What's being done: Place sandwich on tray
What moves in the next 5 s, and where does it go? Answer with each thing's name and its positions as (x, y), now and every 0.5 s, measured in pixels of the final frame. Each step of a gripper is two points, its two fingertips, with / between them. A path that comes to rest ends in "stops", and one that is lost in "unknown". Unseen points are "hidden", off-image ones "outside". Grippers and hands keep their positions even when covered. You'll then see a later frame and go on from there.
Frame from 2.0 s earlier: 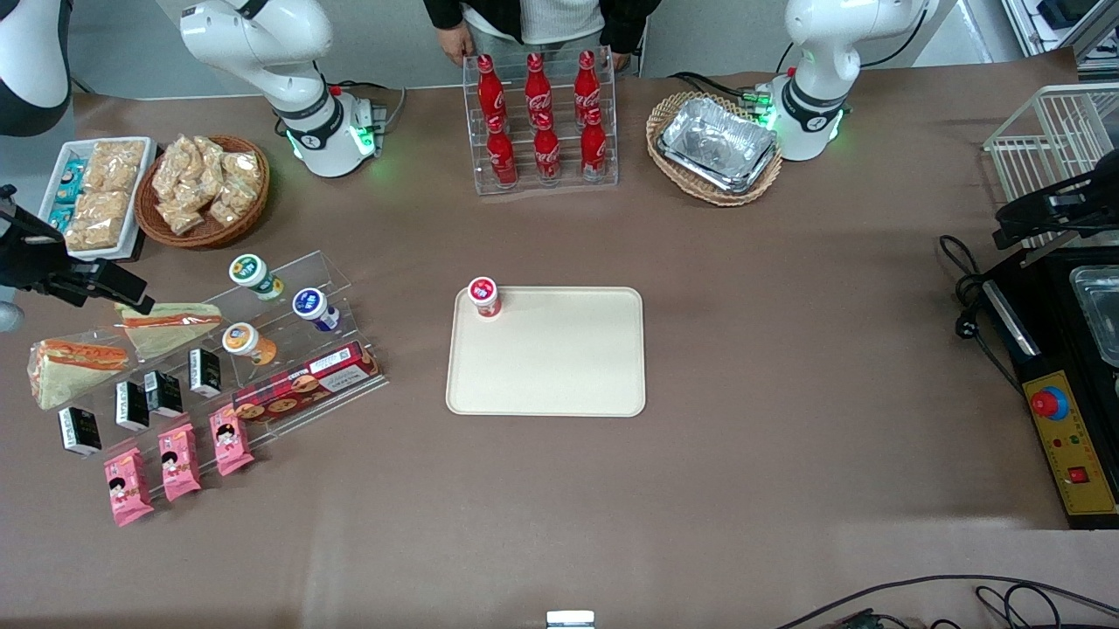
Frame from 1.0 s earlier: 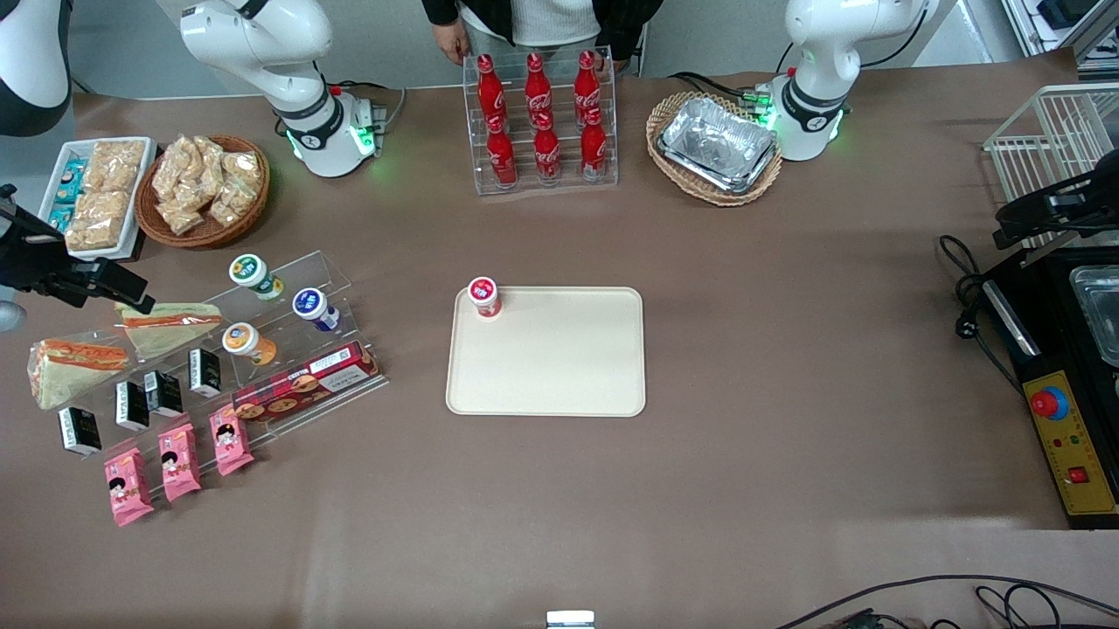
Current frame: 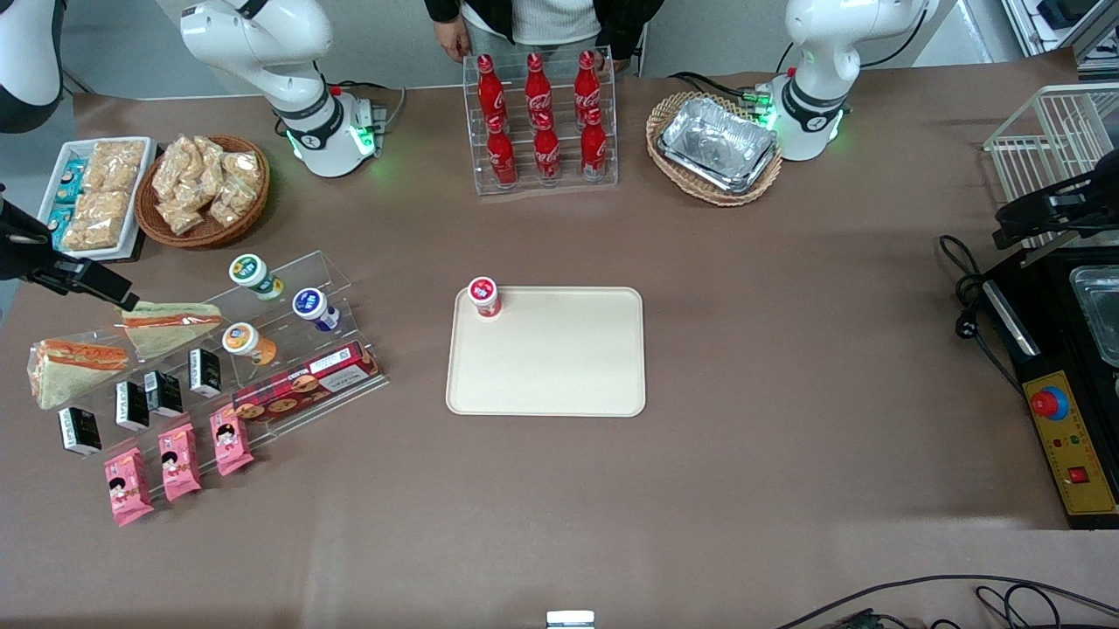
gripper: (76, 290)/(134, 305) (30, 280)/(85, 303) (2, 265)/(44, 301) outside/(12, 303) outside outside (29, 327)/(33, 370) (49, 333)/(52, 376) (59, 340)/(63, 382) (62, 356)/(64, 383) (65, 368)/(66, 380)

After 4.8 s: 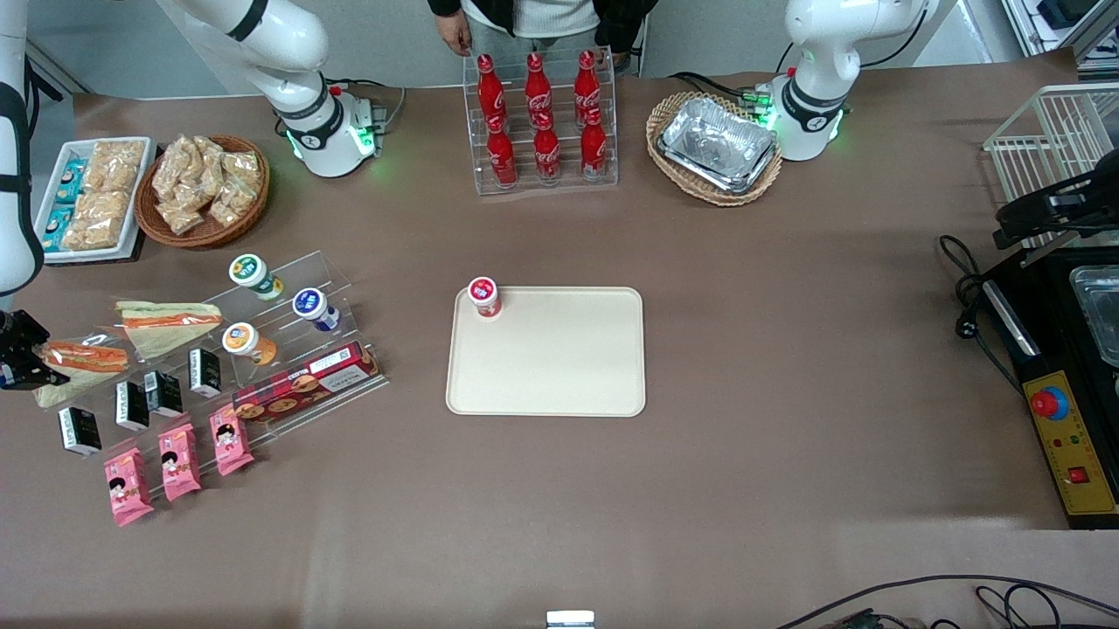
wrapped triangular sandwich: (73, 369) (51, 363) (33, 345) (62, 323) (181, 325) (357, 307) (447, 332) (498, 352) (521, 364) (538, 375) (540, 381)
gripper: (65, 365)/(65, 382) (51, 371)/(52, 381) (22, 346)/(25, 354) (53, 320)/(62, 327) (172, 313)/(185, 317) (348, 281)/(361, 284) (453, 307)/(465, 308) (488, 327)/(500, 323) (509, 351)/(518, 344) (531, 368)/(537, 359) (536, 375)/(540, 366)

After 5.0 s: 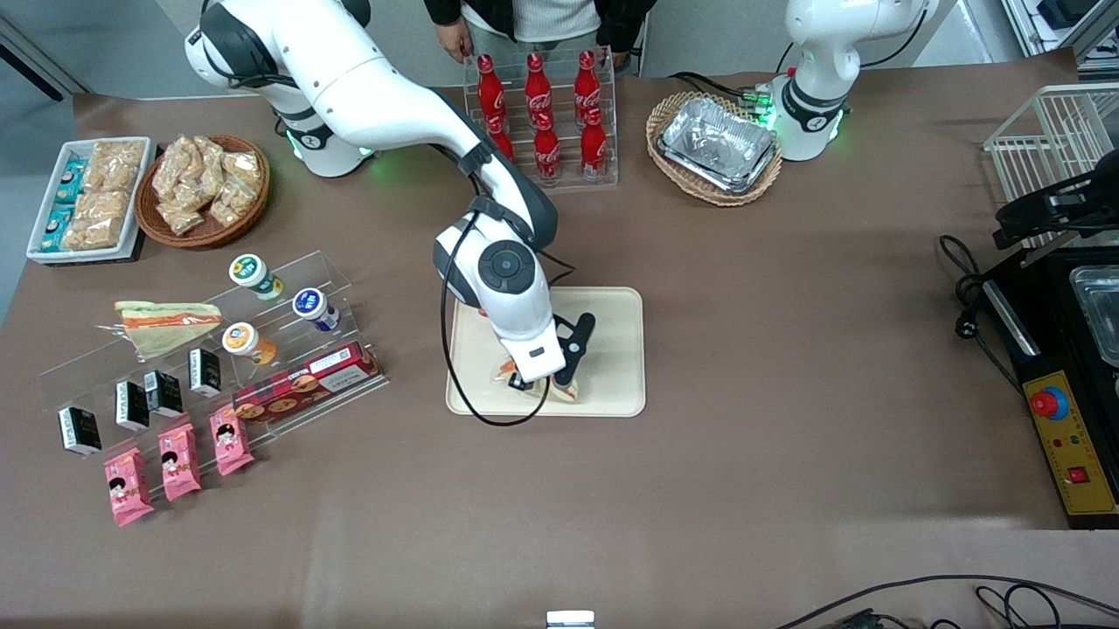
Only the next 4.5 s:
gripper: (536, 375)/(540, 365) (537, 383)/(540, 373) (539, 382)/(541, 373) (535, 390)/(536, 380) (533, 395)/(534, 386) (530, 408)/(535, 377) (525, 421)/(535, 375) (488, 406)/(503, 355) (377, 378)/(410, 328) (253, 349)/(310, 317)

